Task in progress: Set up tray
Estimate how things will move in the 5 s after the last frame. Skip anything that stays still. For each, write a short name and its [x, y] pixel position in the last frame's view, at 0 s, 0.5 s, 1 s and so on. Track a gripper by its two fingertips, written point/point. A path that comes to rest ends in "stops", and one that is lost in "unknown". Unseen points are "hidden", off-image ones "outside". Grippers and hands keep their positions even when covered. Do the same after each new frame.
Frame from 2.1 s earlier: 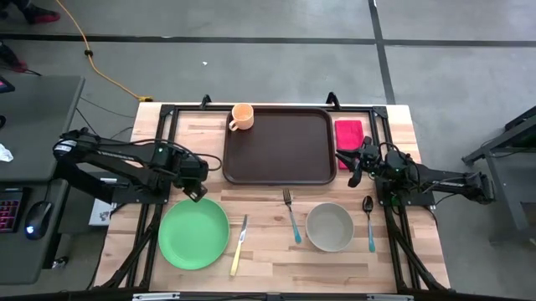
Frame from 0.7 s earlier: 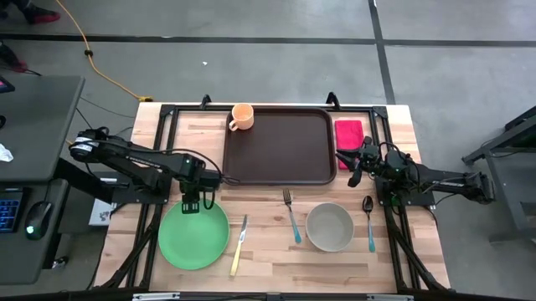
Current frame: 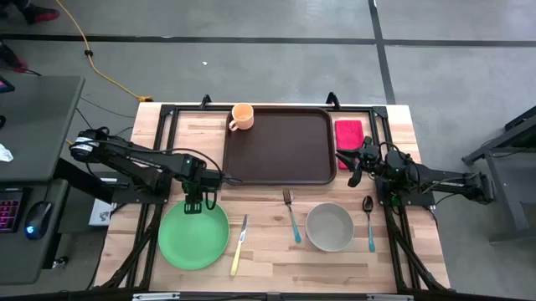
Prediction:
green plate: [193, 233] [193, 233] [194, 232] [194, 235] [196, 237] [209, 235] [228, 221] [241, 211] [252, 204] [253, 200] [251, 198]
robot's left gripper: [198, 192]/[198, 199] [196, 192]/[196, 199] [196, 196]/[196, 198] [194, 198]/[194, 198] [187, 204]/[187, 204] [193, 204]/[193, 205] [202, 200]/[202, 200] [212, 194]/[212, 194] [218, 195]/[219, 195] [219, 189]/[220, 190] [214, 189]/[215, 189]
robot's right gripper: [335, 154]/[336, 152] [335, 154]/[336, 152] [335, 154]/[336, 152] [335, 154]/[336, 152] [335, 154]/[336, 151] [335, 154]/[336, 152] [332, 163]/[332, 161] [330, 166]/[330, 164] [324, 168]/[324, 166] [307, 171]/[307, 169] [295, 175]/[296, 172]

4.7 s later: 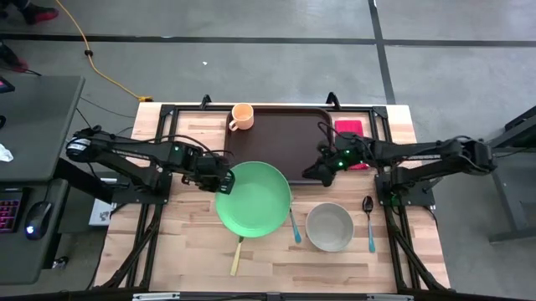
green plate: [253, 199] [249, 198] [253, 188] [257, 187] [261, 188] [265, 188] [269, 187] [271, 186] [273, 186] [274, 185] [277, 180]
robot's left gripper: [219, 189]/[220, 189] [215, 188]/[215, 188] [220, 180]/[220, 180] [221, 178]/[222, 178] [230, 181]/[230, 181] [232, 180]/[233, 180] [237, 180]/[237, 180] stops
robot's right gripper: [301, 176]/[302, 173] [293, 174]/[294, 171] [290, 175]/[291, 172] [289, 173]/[291, 170] [291, 172]/[294, 169] [291, 170]/[294, 167] [292, 168]/[293, 167] [294, 166]/[294, 166] [294, 166]/[294, 166] stops

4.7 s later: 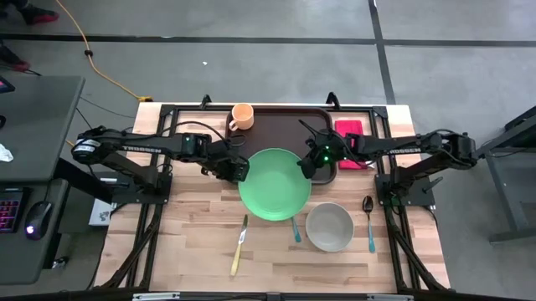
green plate: [275, 185] [278, 177] [281, 170] [285, 158] [287, 152] [288, 148] [287, 142] [281, 137] stops
robot's left gripper: [237, 178]/[240, 179] [234, 178]/[237, 179] [217, 178]/[220, 178] [207, 166]/[211, 167] [211, 146]/[215, 148] [209, 137]/[212, 138] [209, 140]/[212, 142] [208, 144]/[210, 145] [207, 144]/[209, 146] [209, 150]/[211, 152] [209, 149]/[211, 152]
robot's right gripper: [296, 164]/[296, 164] [298, 161]/[298, 161] [301, 150]/[301, 150] [306, 138]/[306, 138] [307, 135]/[307, 135] [310, 131]/[310, 131] [311, 126]/[311, 126] [300, 119]/[300, 119] [300, 122]/[300, 122] [301, 124]/[301, 124] [303, 126]/[303, 126]

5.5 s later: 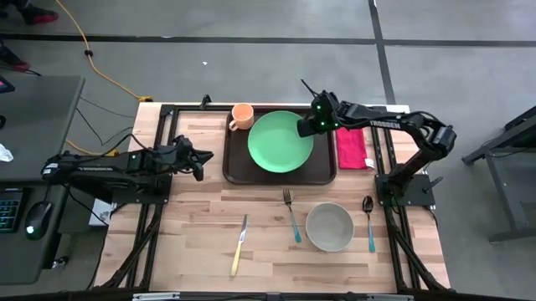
robot's right gripper: [304, 129]/[304, 129] [304, 128]/[304, 128] [300, 130]/[300, 130] [300, 133]/[300, 133] [301, 133]/[301, 133] [301, 133]/[301, 133] [301, 132]/[301, 132] [300, 133]/[302, 132] [300, 132]/[302, 132] [315, 126]/[316, 126] [330, 142]/[332, 142]

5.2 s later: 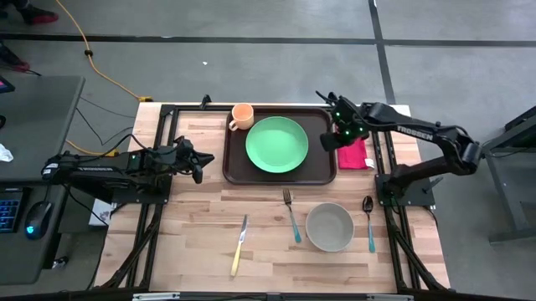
robot's right gripper: [330, 146]/[332, 146] [334, 163]/[335, 163] [336, 180]/[336, 179] [340, 189]/[341, 188] [341, 197]/[343, 196] [339, 204]/[341, 200] [338, 207]/[341, 202] [341, 219]/[345, 214] [338, 217]/[340, 214] stops

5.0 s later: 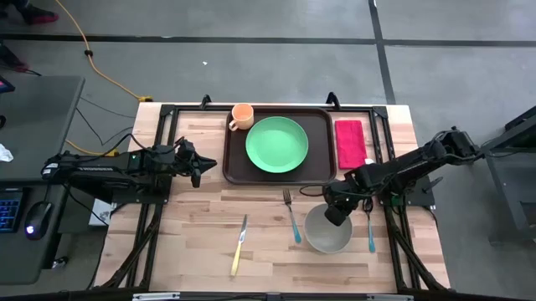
grey bowl: [328, 228] [319, 211] [310, 191] [302, 173] [292, 160] [282, 147] [275, 135] [276, 137] [277, 141] stops
robot's right gripper: [340, 213]/[340, 213] [333, 202]/[333, 202] [325, 179]/[325, 179] [317, 162]/[317, 162] [306, 154]/[306, 154] [297, 133]/[297, 133] [290, 126]/[290, 126] [290, 127]/[290, 127] [290, 133]/[290, 133] stops

